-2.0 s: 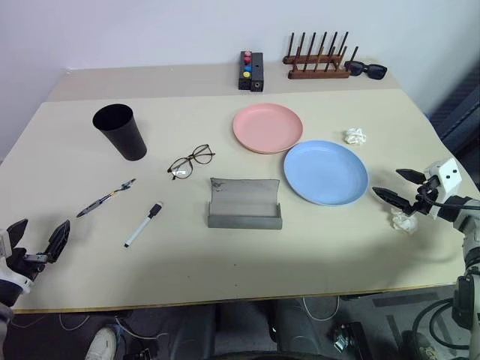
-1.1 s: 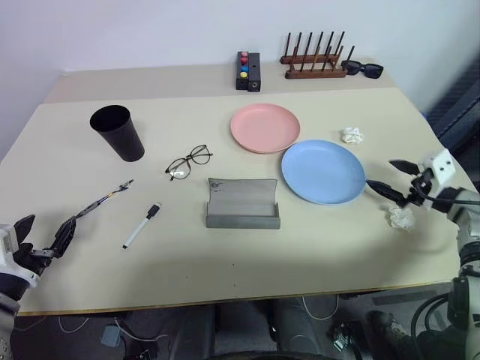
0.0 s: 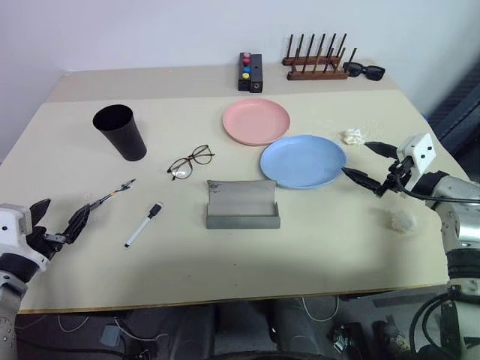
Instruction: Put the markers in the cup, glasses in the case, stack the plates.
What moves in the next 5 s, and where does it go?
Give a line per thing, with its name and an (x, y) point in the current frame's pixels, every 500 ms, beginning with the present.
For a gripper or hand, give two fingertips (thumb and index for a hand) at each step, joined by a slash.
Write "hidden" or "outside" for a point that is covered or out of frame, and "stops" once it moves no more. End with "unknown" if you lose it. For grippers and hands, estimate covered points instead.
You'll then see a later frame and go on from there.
white marker with black cap: (144, 224) (145, 223) (145, 223) (145, 223) (145, 223) (145, 223) (148, 223) (133, 184) (92, 84) (106, 85) (117, 98)
left gripper: (50, 199)/(89, 204) (76, 197)/(112, 205) (79, 194)/(115, 203) (99, 193)/(132, 203) (121, 194)/(151, 208) (137, 187)/(165, 201) (151, 199)/(164, 205) (137, 162)/(143, 165) (87, 60)/(93, 61) (99, 66)/(105, 66) (110, 74)/(117, 75)
right gripper: (342, 168)/(365, 143) (347, 181)/(371, 159) (351, 184)/(375, 164) (339, 183)/(362, 159) (306, 179)/(329, 151) (286, 182)/(307, 153) (280, 186)/(301, 155) (271, 184)/(291, 152) (253, 177)/(273, 142) (234, 171)/(255, 135) (226, 161)/(249, 128)

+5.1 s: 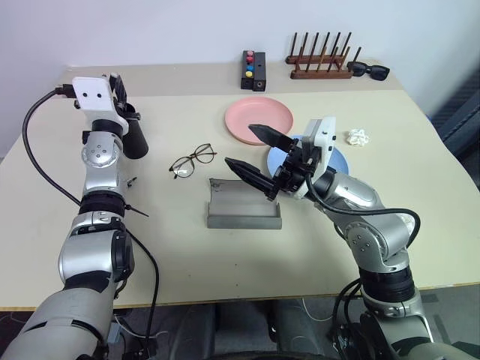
white marker with black cap: (118, 100) (123, 129) (124, 133) stops
thin black pen: (108, 196) (106, 197) (103, 199) (106, 197) (110, 196) (113, 155) (99, 105) (101, 97) (118, 122) (121, 127) (121, 128)
left gripper: (112, 74)/(119, 75) (97, 106)/(125, 112) (95, 146)/(126, 158) (103, 169)/(125, 179) (115, 176)/(124, 182) (118, 140)/(121, 143) (97, 91)/(102, 92) (88, 76)/(99, 76) (87, 79)/(108, 79) (112, 98)/(134, 103) (153, 131)/(172, 144)
right gripper: (225, 158)/(248, 126) (227, 165)/(248, 131) (229, 174)/(248, 137) (227, 181)/(244, 143) (224, 182)/(242, 144) (219, 173)/(239, 135) (209, 147)/(235, 112) (203, 146)/(230, 110) (203, 151)/(229, 115) (210, 162)/(234, 127) (220, 180)/(242, 145)

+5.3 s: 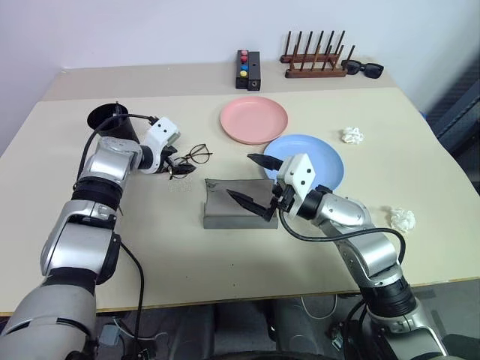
round-framed eyeglasses: (188, 161) (186, 158) (182, 154) (211, 139) (232, 178) (241, 199) (242, 209) (242, 212) (243, 212) hidden hidden
gray glasses case: (240, 204) (240, 204) (239, 204) (240, 204) (242, 204) (243, 205) (244, 206) (244, 207) (245, 213) (245, 218) (245, 218)
left gripper: (178, 151)/(196, 168) (190, 157)/(193, 160) (187, 154)/(191, 157) (215, 137)/(217, 140) (235, 178)/(236, 183) (247, 197)/(247, 205) (252, 200)/(251, 213) (257, 162)/(258, 166) (247, 184)/(247, 188) (241, 201)/(242, 205) (243, 202)/(244, 206)
right gripper: (227, 190)/(247, 155) (226, 192)/(247, 157) (224, 193)/(245, 158) (241, 209)/(257, 174) (261, 223)/(276, 188) (268, 227)/(283, 192) (265, 224)/(282, 189) (265, 223)/(281, 189) stops

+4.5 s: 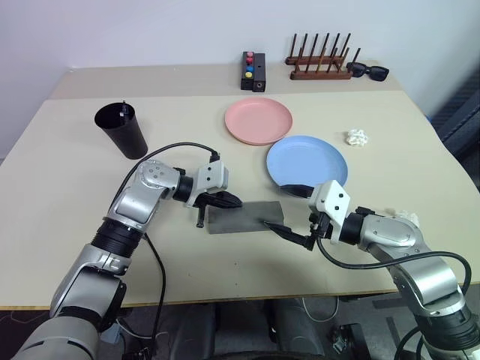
white marker with black cap: (131, 132) (131, 132) (127, 133) (123, 134) (120, 135) (115, 137) (118, 136) (122, 135) stops
thin black pen: (127, 127) (127, 127) (123, 128) (119, 129) (116, 130) (111, 132) (114, 131) (119, 129) stops
pink plate: (259, 121) (259, 121) (255, 120) (252, 120) (251, 118) (254, 107) (250, 87) (273, 121) (305, 158) (312, 167) (312, 169)
crumpled white paper ball: (406, 222) (406, 222) (403, 220) (400, 218) (398, 216) (394, 214) hidden (400, 218) stops
crumpled white paper ball: (357, 137) (357, 137) (353, 136) (350, 135) (348, 134) (343, 132) hidden (349, 134) stops
left gripper: (241, 201)/(242, 205) (243, 202)/(244, 206) (201, 174)/(203, 177) (174, 160)/(177, 162) (172, 163)/(175, 166) (172, 161)/(175, 164) (173, 161)/(176, 164) (180, 162)/(183, 165) (193, 163)/(196, 166) (196, 164)/(199, 166) (199, 164)/(201, 166)
right gripper: (263, 222)/(279, 187) (262, 223)/(277, 189) (251, 183)/(276, 154) (246, 157)/(266, 131) (251, 147)/(256, 137) (252, 141)/(255, 134) (254, 132)/(256, 127) (285, 161)/(285, 157) (315, 193)/(316, 181) (324, 168)/(338, 141) (340, 146)/(360, 126)

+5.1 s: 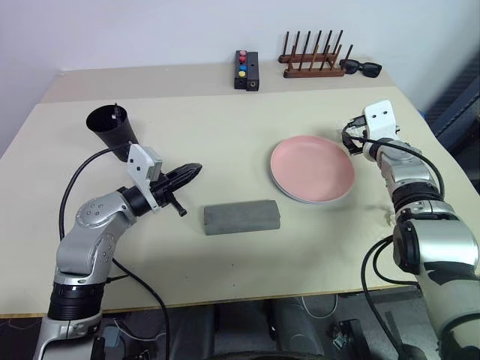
white marker with black cap: (124, 134) (123, 134) (125, 134) (127, 133) (129, 133) (133, 132) (133, 132) stops
thin black pen: (120, 129) (119, 130) (121, 129) (123, 129) (126, 128) (130, 128) (129, 128) (128, 128) stops
crumpled white paper ball: (401, 218) (399, 218) (401, 218) (403, 219) (405, 220) (392, 215) (350, 194) (307, 173) stops
crumpled white paper ball: (350, 135) (349, 135) (351, 135) (353, 135) (354, 136) (358, 138) (357, 138) (357, 137) (357, 137) (357, 138) (357, 143)
left gripper: (199, 164)/(202, 166) (200, 166)/(203, 169) (205, 169)/(208, 172) (211, 170)/(214, 173) (228, 175)/(229, 178) (233, 176)/(234, 180) (230, 177)/(232, 180) (227, 177)/(229, 180) (224, 175)/(226, 178) stops
right gripper: (344, 142)/(365, 124) (345, 138)/(358, 130) (356, 148)/(372, 141) (366, 161)/(394, 152) (380, 204)/(407, 194) (376, 210)/(397, 203) (341, 187)/(366, 176) (307, 165)/(335, 149) (330, 141)/(358, 132) (337, 137)/(364, 130) (337, 139)/(364, 134)
human hand: outside outside outside outside outside outside outside outside outside (400, 138)/(388, 133) (428, 146)/(419, 137)

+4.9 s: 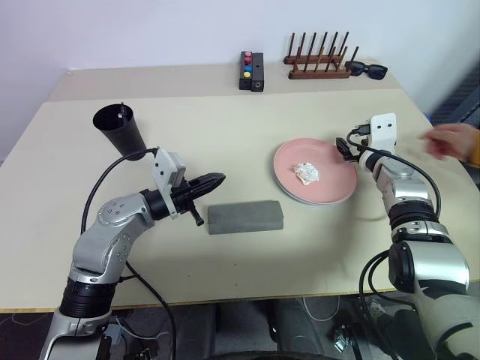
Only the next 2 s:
pink plate: (315, 171) (309, 169) (307, 169) stops
blue plate: (314, 173) (309, 171) (307, 171) stops
crumpled white paper ball: (306, 173) (300, 171) (298, 171) stops
crumpled white paper ball: (357, 142) (356, 147) (345, 152) (331, 157) (318, 163)
left gripper: (223, 174)/(225, 177) (223, 173)/(225, 176) (217, 172)/(219, 175) (210, 170)/(212, 173) (203, 168)/(205, 171)
right gripper: (337, 138)/(364, 133) (338, 144)/(364, 141) (330, 151)/(353, 145) (319, 158)/(339, 148) (308, 166)/(325, 151)

